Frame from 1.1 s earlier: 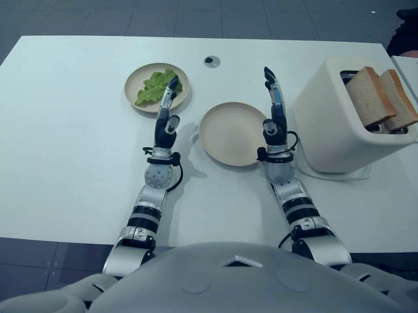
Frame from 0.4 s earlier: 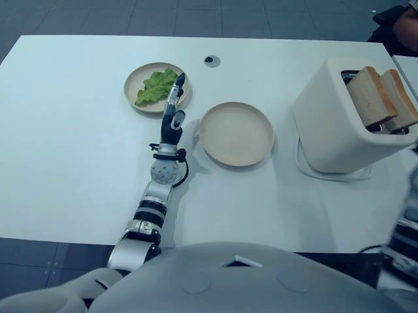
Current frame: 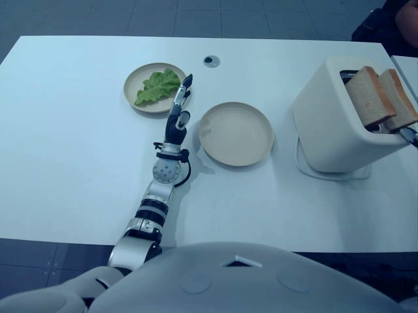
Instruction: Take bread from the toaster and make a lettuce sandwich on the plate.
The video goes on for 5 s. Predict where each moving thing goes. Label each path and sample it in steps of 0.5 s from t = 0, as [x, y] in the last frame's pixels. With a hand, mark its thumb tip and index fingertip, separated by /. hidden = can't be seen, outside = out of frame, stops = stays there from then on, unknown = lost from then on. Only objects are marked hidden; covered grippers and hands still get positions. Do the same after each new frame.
slice of bread: [394, 102] [394, 101] [396, 85] [326, 70] [236, 122] [236, 138] [236, 138] [236, 138] [236, 138] [240, 137] [242, 132]
slice of bread: [368, 98] [368, 98] [369, 95] [373, 96] [378, 97] [383, 98] stops
green lettuce leaf: [158, 87] [158, 87] [158, 87] [158, 87] [158, 87] [158, 87] [159, 87] [160, 88] [210, 91] [239, 128] [244, 128]
left robot hand: [186, 113]/[191, 74] [187, 113]/[193, 74] [187, 113]/[193, 74] [188, 112]/[193, 73] [192, 108]/[195, 68] [190, 100]/[182, 63] [168, 91]/[153, 65] [143, 90]/[138, 72] [194, 101]/[189, 84] [220, 141]/[222, 121] [221, 146]/[223, 114]
right robot hand: [401, 131]/[417, 112] [394, 120]/[417, 108] [405, 102]/[417, 93] [349, 92]/[354, 78] [253, 113]/[257, 99] [250, 124]/[254, 88] [239, 127]/[244, 66] [223, 155]/[219, 85] [246, 140]/[250, 65] [307, 115]/[335, 25] [394, 122]/[417, 108]

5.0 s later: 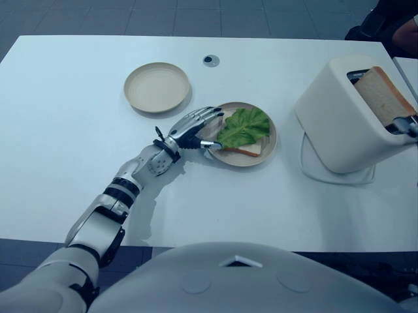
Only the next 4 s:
slice of bread: [242, 132] [241, 132] [241, 132] [241, 132] [240, 134] [239, 134] [239, 132] [242, 105] [242, 98]
slice of bread: [382, 98] [382, 91] [326, 102] [256, 117] [241, 124] [239, 124] [237, 121] [239, 95] [239, 89]
green lettuce leaf: [244, 128] [243, 128] [242, 129] [242, 131] [240, 134] [239, 133] [239, 129] [242, 102] [242, 96]
round beige plate: [240, 134] [239, 134] [240, 134] [240, 134] [239, 136] [237, 136] [240, 131] [243, 104] [243, 98]
left robot hand: [221, 146]/[223, 114] [212, 141]/[212, 110] [204, 137]/[204, 101] [196, 133]/[197, 91] [218, 164]/[230, 128] [227, 162]/[238, 131] [223, 168]/[229, 152] [220, 155]/[230, 122] [175, 106]/[186, 61]
right robot hand: [394, 122]/[417, 108] [385, 101]/[407, 88] [332, 102]/[347, 89] [269, 108]/[275, 96] [253, 112]/[258, 103] [275, 105]/[275, 83] [251, 171]/[244, 155] [254, 139]/[254, 111] [288, 96]/[283, 57]

